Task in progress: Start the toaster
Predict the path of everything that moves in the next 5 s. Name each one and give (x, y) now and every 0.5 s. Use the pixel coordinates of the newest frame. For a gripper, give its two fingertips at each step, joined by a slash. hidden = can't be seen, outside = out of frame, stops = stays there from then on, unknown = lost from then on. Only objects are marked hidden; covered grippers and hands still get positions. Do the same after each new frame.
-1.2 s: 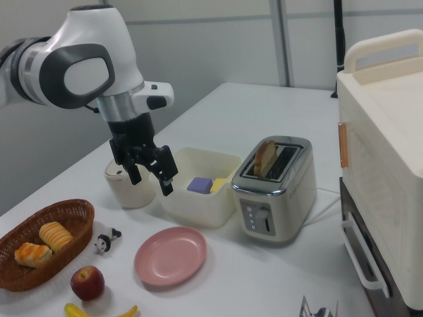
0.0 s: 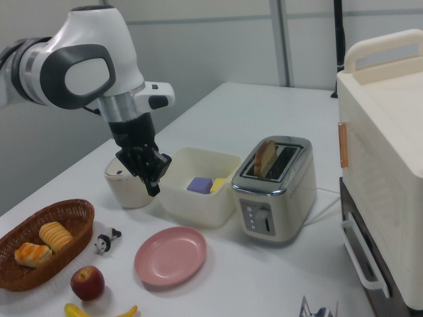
silver toaster lever: (261, 215) (261, 215) (261, 215) (261, 216) (262, 218) (263, 227) (264, 234) (264, 234) (264, 234) (263, 224) (262, 215)
gripper: (156, 194)/(156, 194) (171, 195)/(171, 195) (223, 194)/(223, 194) (254, 208)/(254, 208) (262, 219)/(262, 219) (265, 233)/(264, 232) (266, 236)/(265, 236) (266, 236)/(265, 236) (266, 236)/(265, 236) (267, 230)/(266, 230) (263, 209)/(263, 209)

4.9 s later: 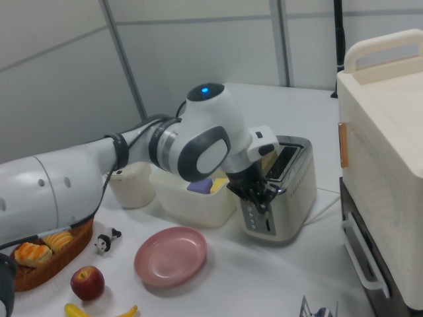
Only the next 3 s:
gripper: (265, 211)/(264, 211) (244, 200)/(244, 200) (193, 187)/(193, 187) (172, 186)/(164, 184) (185, 187)/(153, 179) (186, 189)/(154, 181) unknown

